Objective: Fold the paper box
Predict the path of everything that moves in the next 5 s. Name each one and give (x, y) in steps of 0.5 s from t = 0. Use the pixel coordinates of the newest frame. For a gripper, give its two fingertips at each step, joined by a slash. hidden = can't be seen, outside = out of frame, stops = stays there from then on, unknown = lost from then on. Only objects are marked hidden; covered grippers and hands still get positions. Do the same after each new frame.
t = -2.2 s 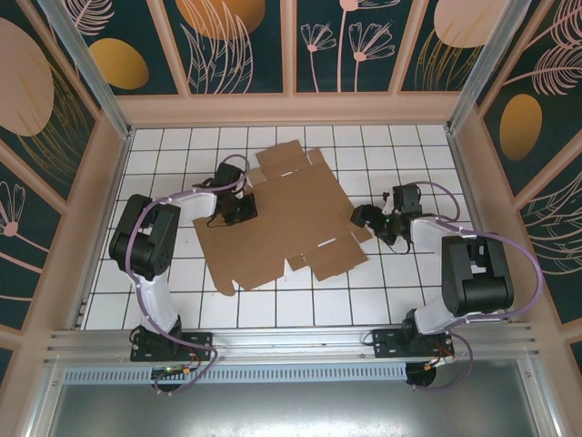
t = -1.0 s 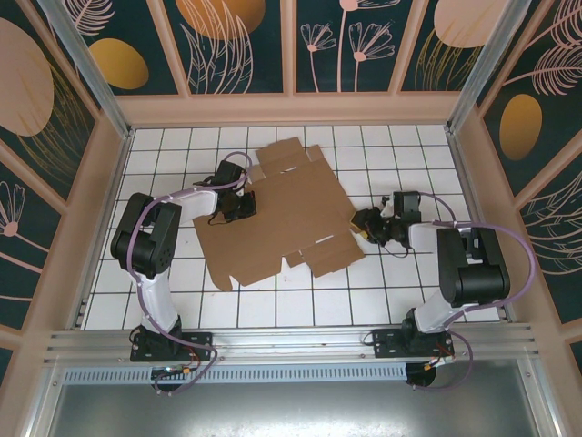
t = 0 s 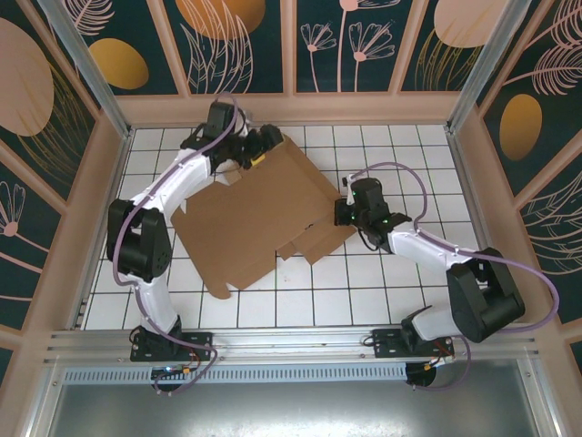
brown cardboard box blank: (262, 215) (260, 215) (258, 216) (259, 217) (259, 209) (252, 211) (250, 212) (248, 211) (253, 208) stops
robot's left gripper: (264, 156)/(281, 141) (277, 168)/(296, 153) (280, 160)/(292, 149) (284, 157)/(284, 157) (271, 153)/(272, 153) (252, 157)/(252, 157) (242, 162)/(242, 162) (241, 159)/(241, 158) (237, 162)/(237, 161) (243, 159)/(243, 159) (244, 160)/(244, 160)
robot's right gripper: (338, 204)/(339, 204) (328, 198)/(330, 197) (327, 195)/(328, 194) (320, 199)/(339, 188) (256, 233)/(267, 222) (284, 236)/(291, 232) (287, 242)/(293, 238) (272, 255)/(273, 255) (305, 229)/(306, 229) (309, 226)/(313, 225) (276, 239)/(282, 237)

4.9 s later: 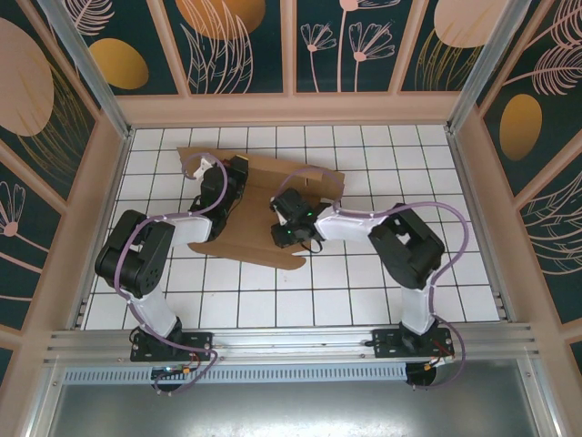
brown cardboard box blank: (256, 206) (260, 206) (271, 205) stops
robot's left gripper: (244, 159)/(244, 159) (246, 159)/(246, 159) (253, 162)/(254, 162) (253, 162)/(253, 162) (254, 161)/(254, 161) (254, 161)/(254, 161) (241, 176)/(247, 160) (237, 169)/(244, 154) (223, 175)/(224, 160) (241, 164)/(242, 154) (244, 164)/(244, 159)
robot's right gripper: (278, 237)/(284, 235) (288, 238)/(293, 236) (317, 230)/(324, 229) (318, 169)/(331, 177) (308, 176)/(310, 193) (304, 166)/(304, 172) (308, 167)/(308, 168) stops

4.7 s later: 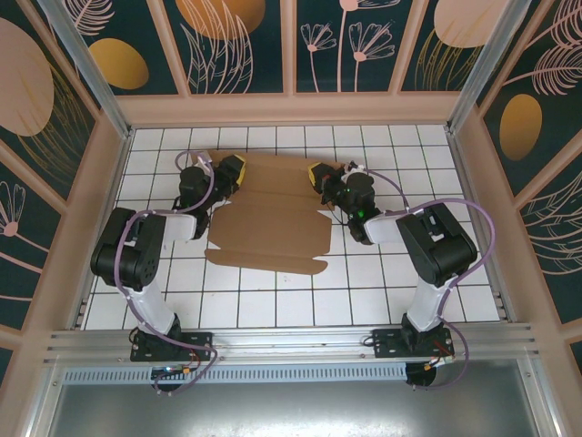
robot's left gripper: (243, 167)/(244, 159) (244, 160)/(244, 158) (245, 161)/(245, 160) (241, 161)/(241, 161) (239, 163)/(239, 163) (236, 167)/(236, 167) stops
robot's right gripper: (310, 166)/(310, 167) (310, 167)/(310, 167) (310, 165)/(310, 166) (321, 174)/(325, 182) (287, 239)/(287, 239) (298, 238)/(298, 238) (313, 183)/(330, 184) (314, 156)/(332, 162) (307, 160)/(324, 167) (321, 160)/(340, 168) (314, 147)/(333, 152)

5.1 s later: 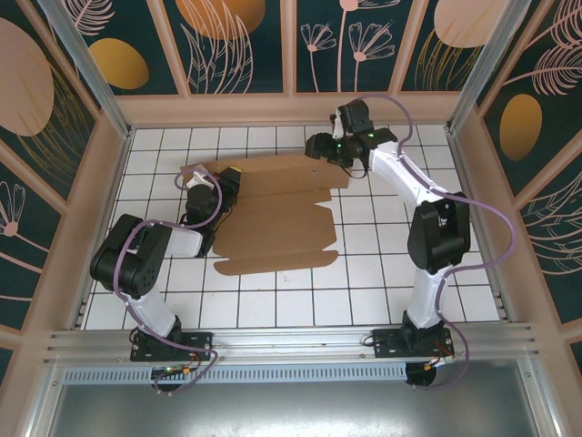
robot's left gripper: (239, 169)/(239, 169) (239, 169)/(239, 169) (240, 170)/(240, 169) (242, 165)/(242, 165) (244, 161)/(244, 161) (243, 160)/(243, 160) (244, 161)/(244, 161) (243, 161)/(243, 161) (248, 156)/(248, 156) stops
robot's right gripper: (309, 151)/(328, 157) (301, 159)/(310, 166) (304, 159)/(309, 166) (332, 180)/(342, 185) (325, 196)/(340, 202) (316, 190)/(329, 196) (307, 190)/(318, 196) (301, 194)/(312, 198) (358, 154)/(375, 155) (349, 172)/(365, 167) (346, 161)/(353, 157)

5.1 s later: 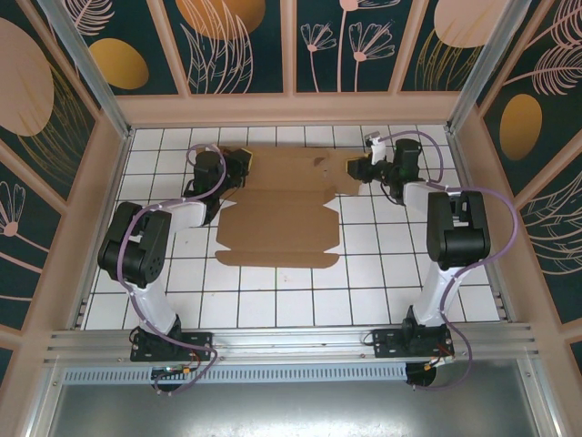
brown cardboard box blank: (278, 201) (273, 204) (268, 208) (264, 211) (266, 215) (270, 220) (271, 220) (273, 221) (276, 221) (270, 223) (268, 224)
robot's left gripper: (251, 154)/(251, 154) (247, 150)/(247, 150) (246, 154)/(246, 153) (246, 160)/(246, 160) (243, 171)/(243, 171) (248, 174)/(248, 174) stops
robot's right gripper: (345, 162)/(352, 159) (337, 168)/(338, 168) (320, 174)/(326, 172) (310, 189)/(318, 183) (307, 199)/(318, 191) (314, 201)/(327, 191) (348, 174)/(361, 169) (331, 207)/(343, 200) (377, 152)/(389, 150) (333, 197)/(342, 190) (328, 206)/(339, 199)

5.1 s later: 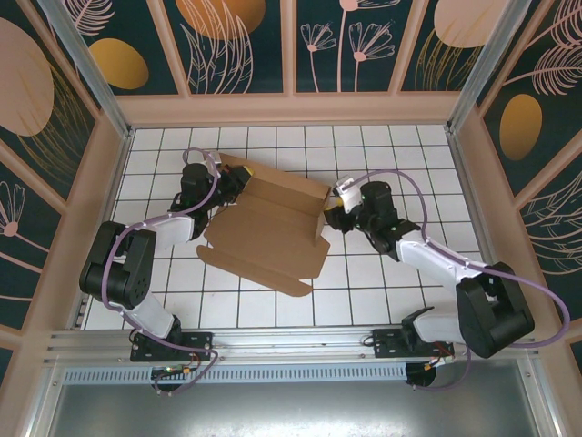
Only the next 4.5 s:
brown cardboard box blank: (267, 224) (268, 224) (272, 220) (275, 217) (278, 214) (281, 212) (284, 210) (285, 207) stops
robot's right gripper: (326, 210)/(336, 203) (317, 219)/(336, 205) (317, 202)/(332, 193) (317, 193)/(334, 182) (318, 182)/(327, 176) (317, 178)/(327, 172) (315, 175)/(327, 166) (321, 168)/(325, 165) (323, 163)/(325, 162) (322, 161)/(324, 160)

